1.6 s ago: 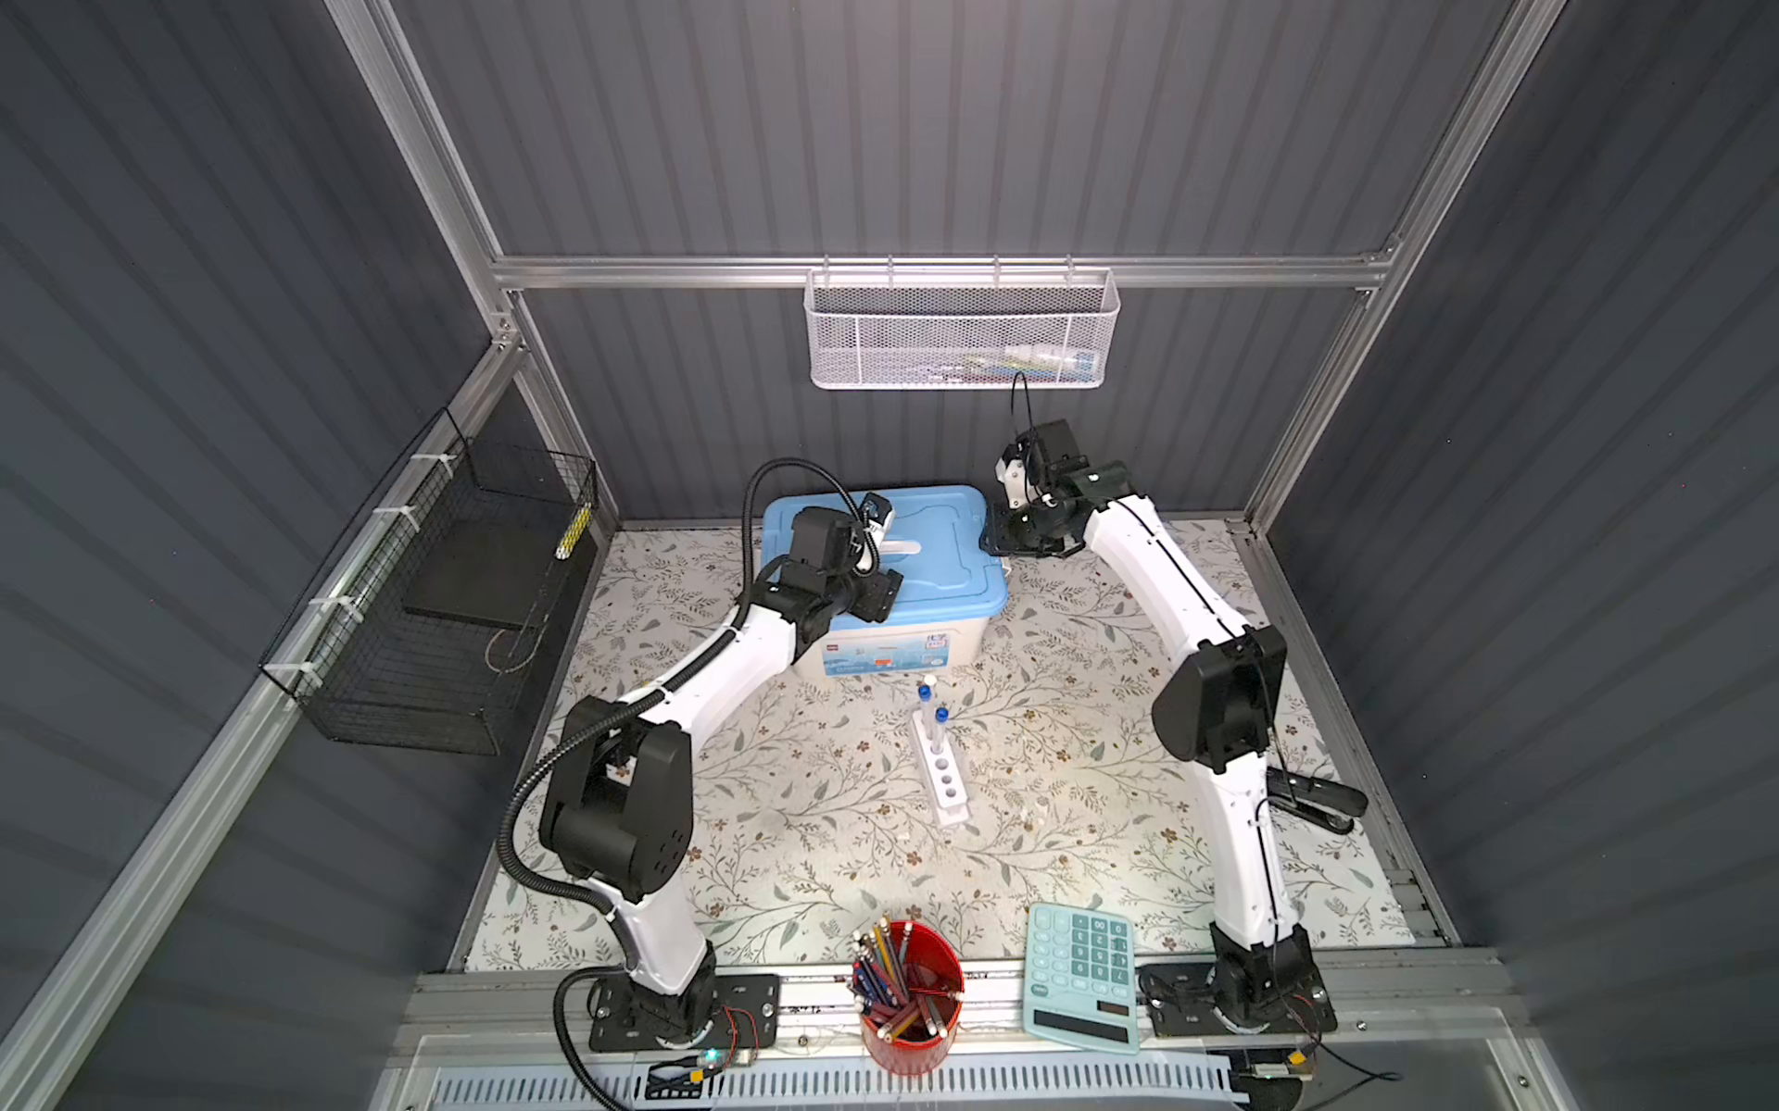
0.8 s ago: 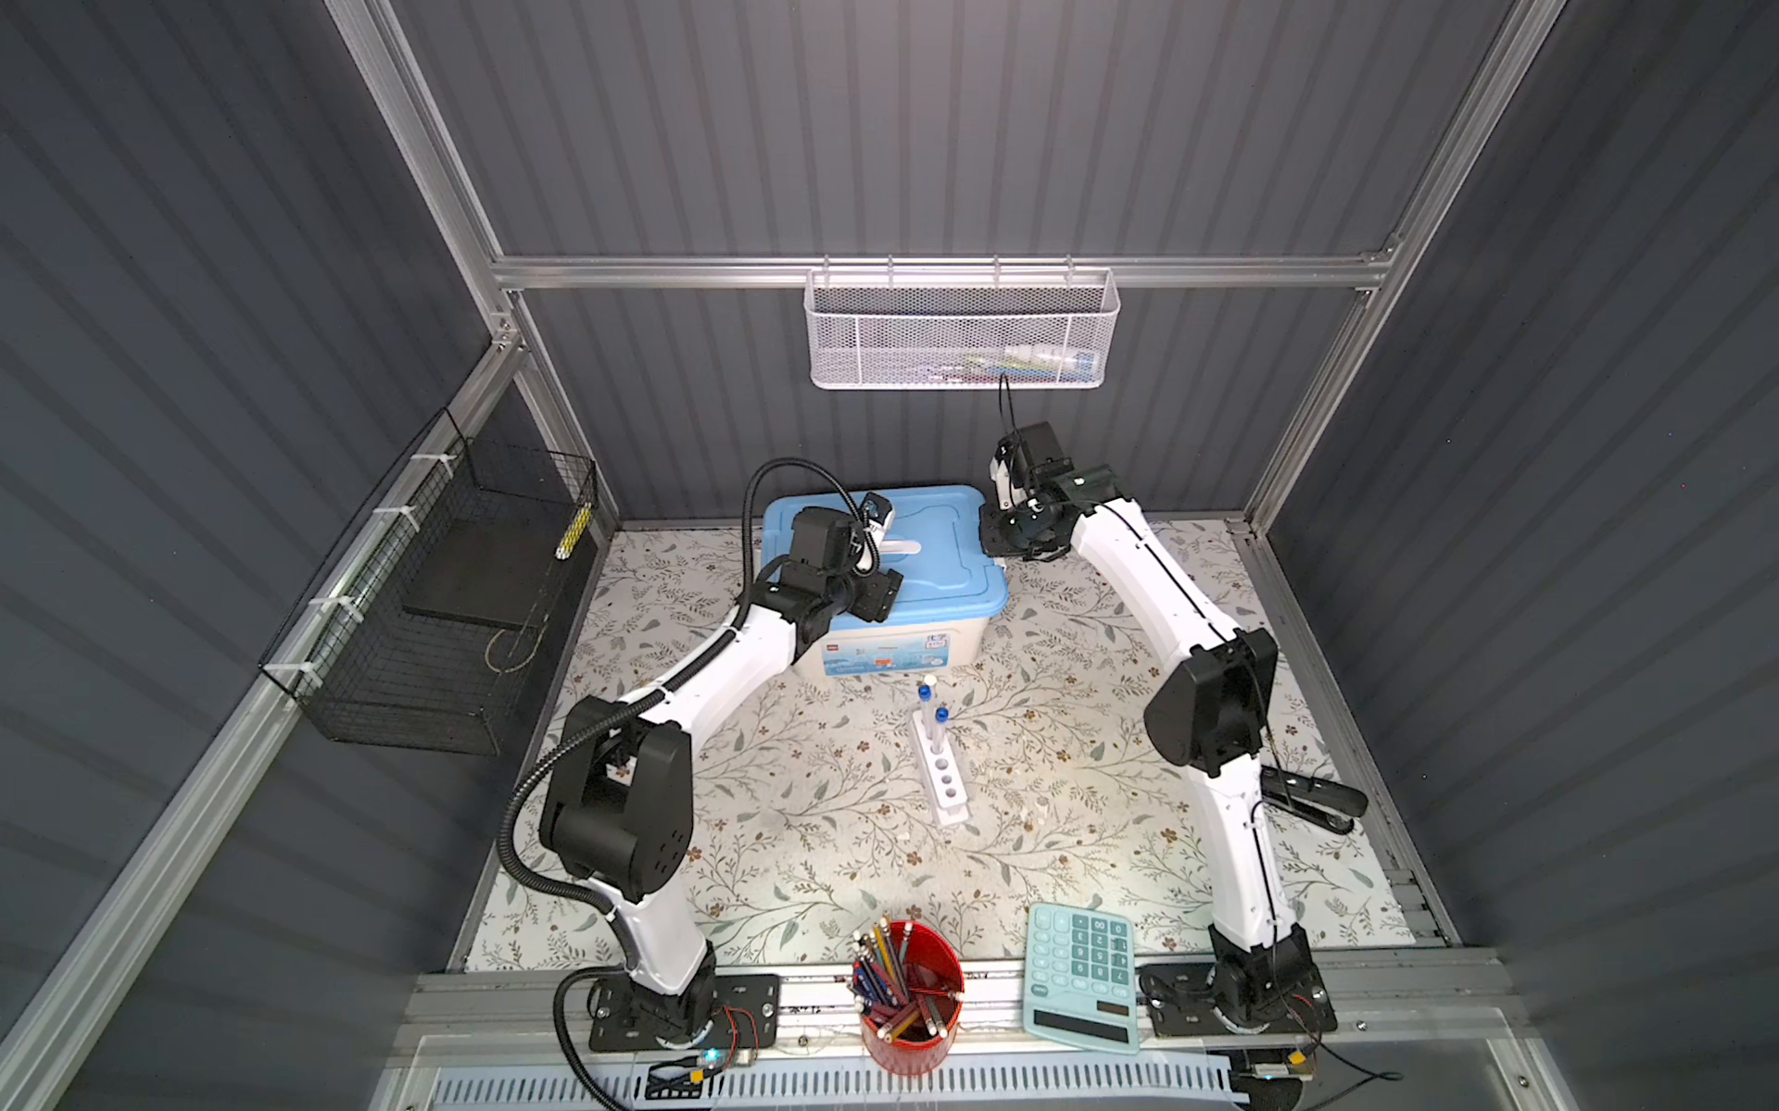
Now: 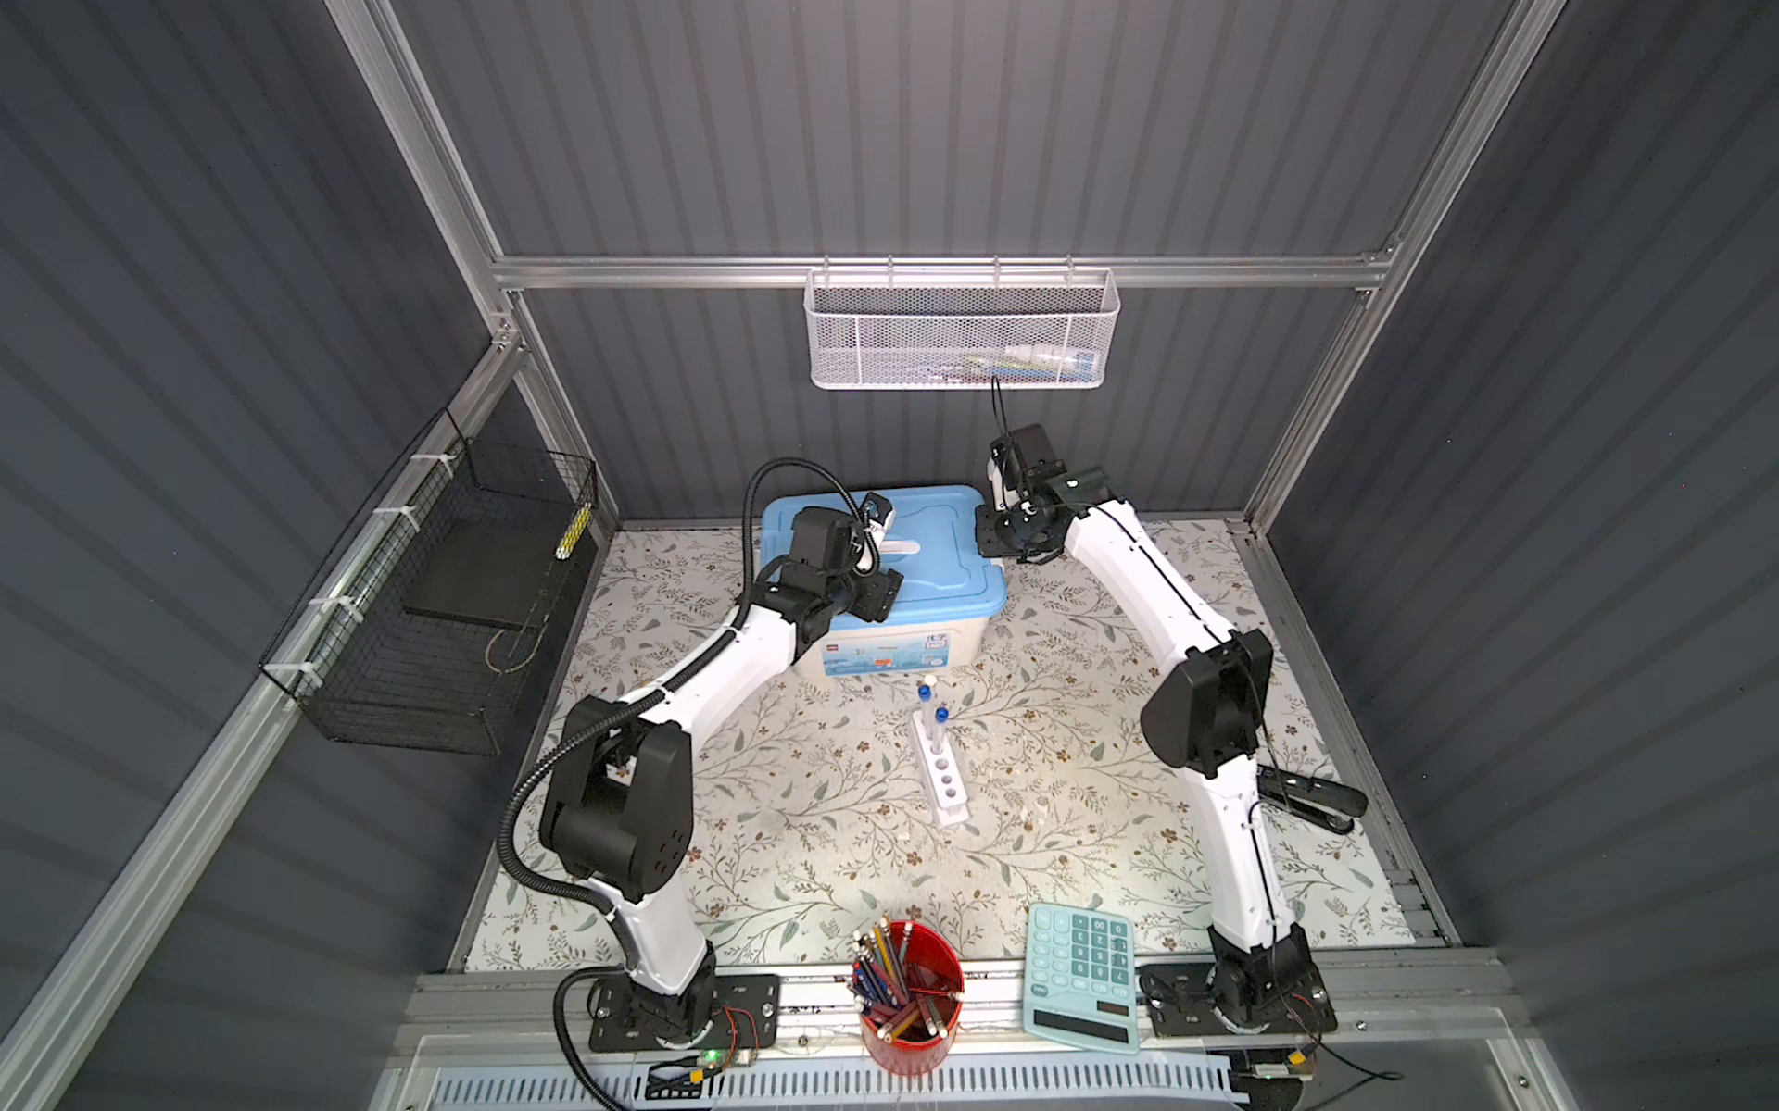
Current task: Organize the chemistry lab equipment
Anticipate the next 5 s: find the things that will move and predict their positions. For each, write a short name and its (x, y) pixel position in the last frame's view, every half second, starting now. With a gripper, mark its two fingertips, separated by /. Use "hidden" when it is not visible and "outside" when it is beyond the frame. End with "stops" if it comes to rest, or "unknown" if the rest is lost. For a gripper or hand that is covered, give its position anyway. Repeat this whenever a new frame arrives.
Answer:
robot's left gripper: (853, 556)/(897, 579) (849, 540)/(900, 566) (735, 534)/(795, 538) (709, 564)/(764, 553) (726, 584)/(773, 572) (725, 590)/(771, 576) (734, 592)/(776, 578) (743, 584)/(778, 572) (748, 579)/(777, 569) (754, 565)/(780, 557) (770, 550)/(796, 546)
robot's right gripper: (979, 543)/(999, 542) (982, 545)/(1009, 542) (947, 540)/(983, 530) (908, 572)/(943, 558) stops

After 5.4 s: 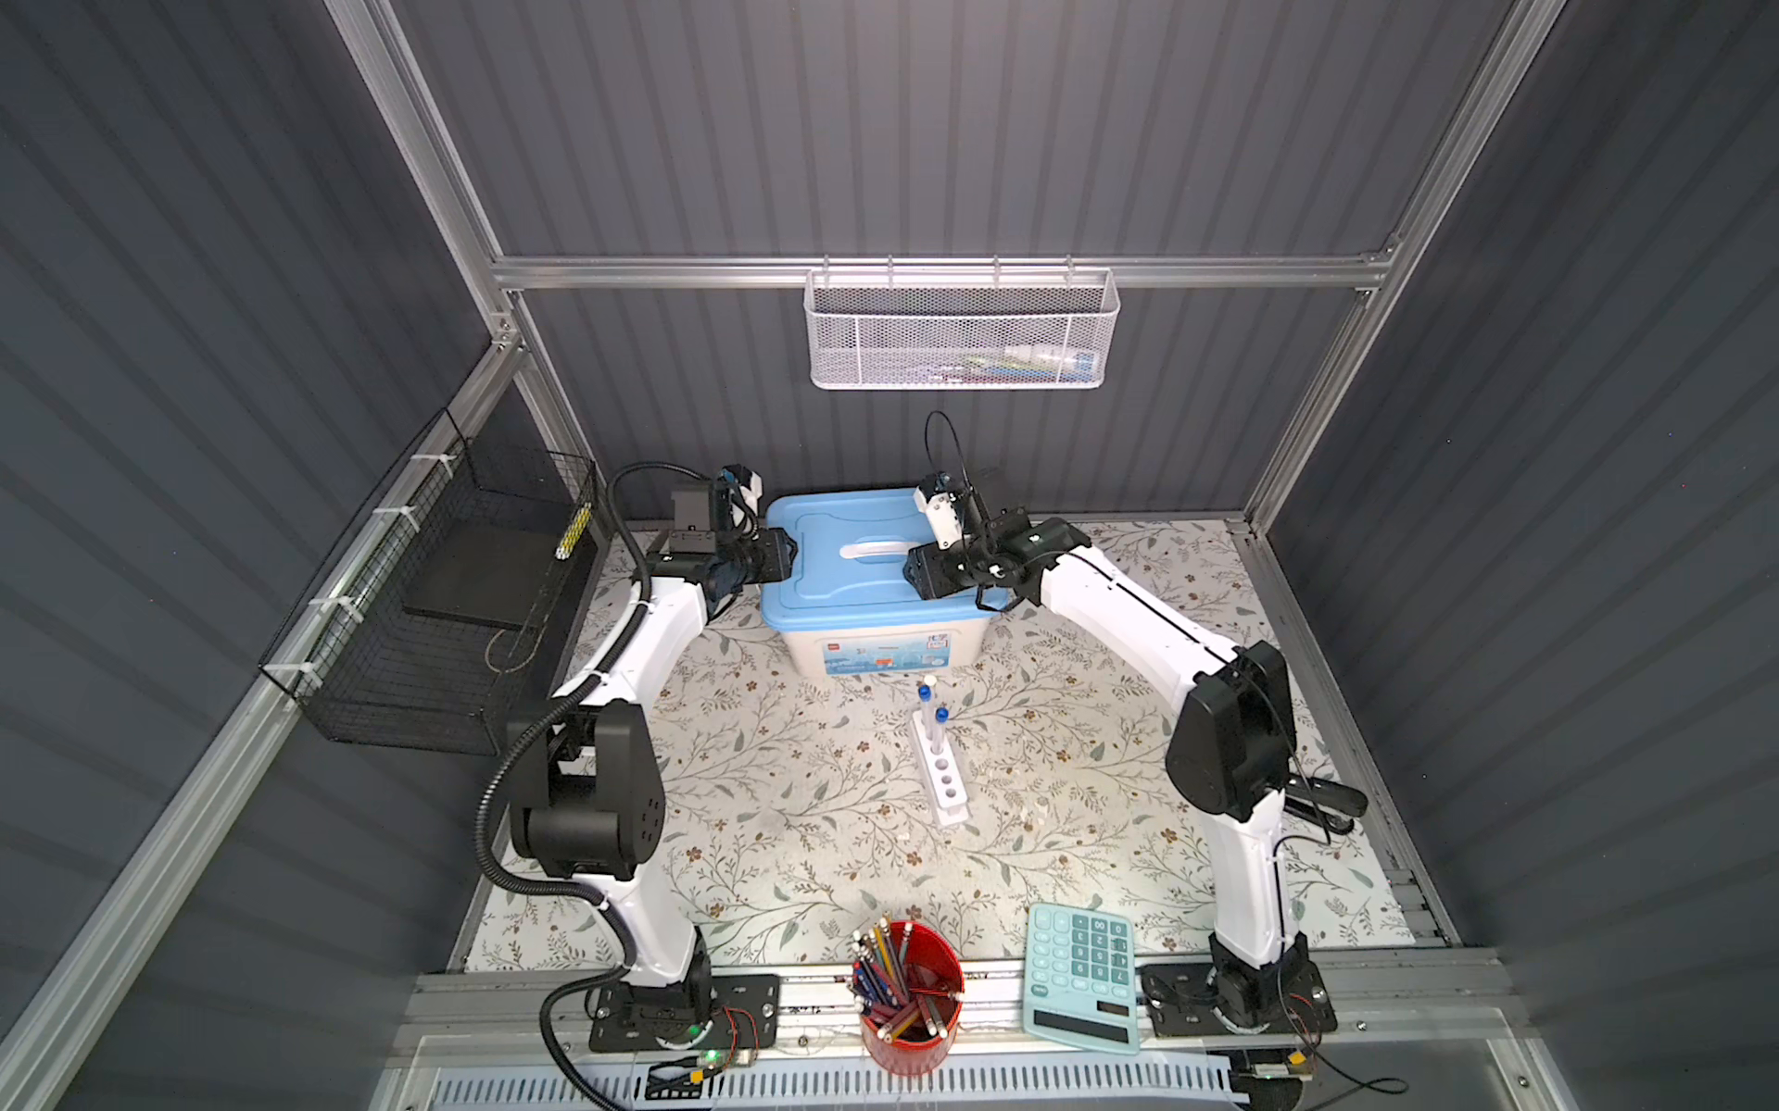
robot's left gripper: (771, 551)/(798, 548) (758, 541)/(796, 538) (750, 546)/(790, 541) (752, 560)/(788, 556) (756, 562)/(783, 559) (758, 560)/(777, 558) (761, 557)/(778, 557) (757, 554)/(791, 555) (701, 546)/(768, 546) (642, 618)/(715, 598) (650, 679)/(718, 659)
robot's right gripper: (904, 576)/(936, 565) (902, 575)/(934, 565) (900, 575)/(932, 565) (899, 575)/(931, 565) (898, 575)/(931, 565) (898, 575)/(930, 565) (898, 575)/(930, 565) (898, 575)/(930, 565) (901, 574)/(936, 562) (987, 533)/(1047, 522) (1153, 622)/(1224, 634)

